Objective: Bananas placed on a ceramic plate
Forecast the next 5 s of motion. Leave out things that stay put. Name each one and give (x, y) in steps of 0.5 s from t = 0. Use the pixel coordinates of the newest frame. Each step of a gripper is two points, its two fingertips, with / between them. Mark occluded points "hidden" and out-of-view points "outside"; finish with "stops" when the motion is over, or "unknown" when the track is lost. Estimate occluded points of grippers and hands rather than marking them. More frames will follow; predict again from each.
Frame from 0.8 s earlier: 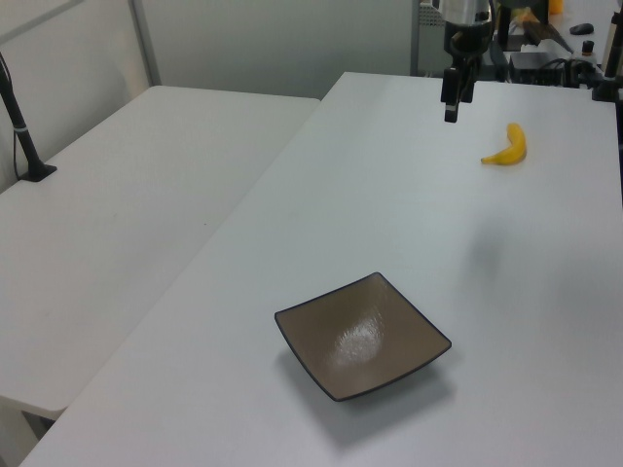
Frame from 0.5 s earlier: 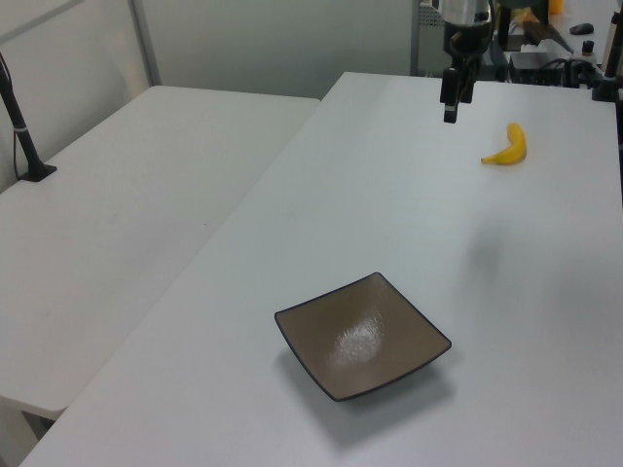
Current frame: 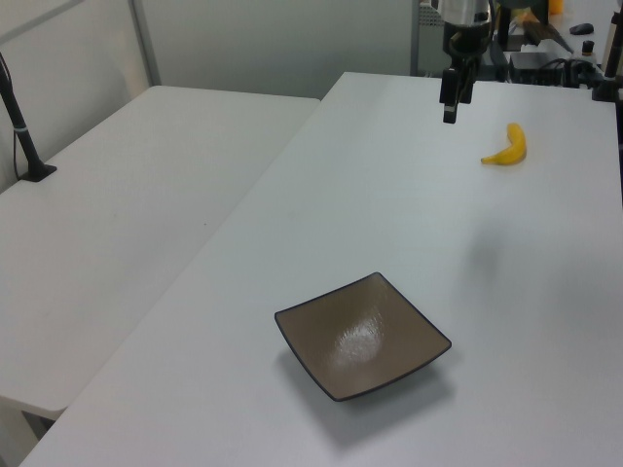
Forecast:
yellow banana: (513, 148) (513, 148) (513, 148) (513, 148) (513, 148) (513, 148) (513, 148) (513, 148) (517, 149) (517, 145) (500, 139)
gripper: (464, 104)/(449, 123) (464, 105)/(449, 123) (468, 98)/(449, 115) (483, 80)/(455, 92) (517, 85)/(484, 95) (529, 100)/(495, 110) (542, 115)/(508, 125) (542, 129)/(508, 139) (532, 141)/(511, 147) (524, 143)/(511, 146) (508, 133)/(496, 136)

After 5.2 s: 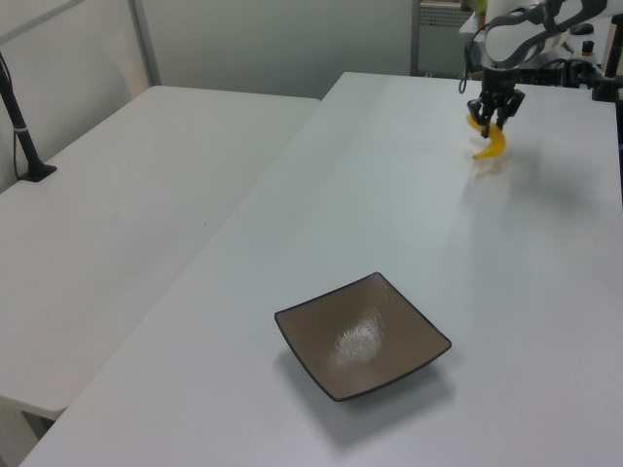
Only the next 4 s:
yellow banana: (493, 137) (456, 146) (424, 143) (397, 163) (367, 218) (348, 253) (369, 317) (365, 321) (353, 326)
gripper: (497, 134)/(485, 137) (461, 145)/(449, 148) (429, 143)/(417, 146) (401, 162)/(389, 165) (378, 204)/(365, 208) (360, 241)/(350, 244) (367, 249)/(347, 258) (373, 235)/(347, 247) (417, 176)/(411, 198)

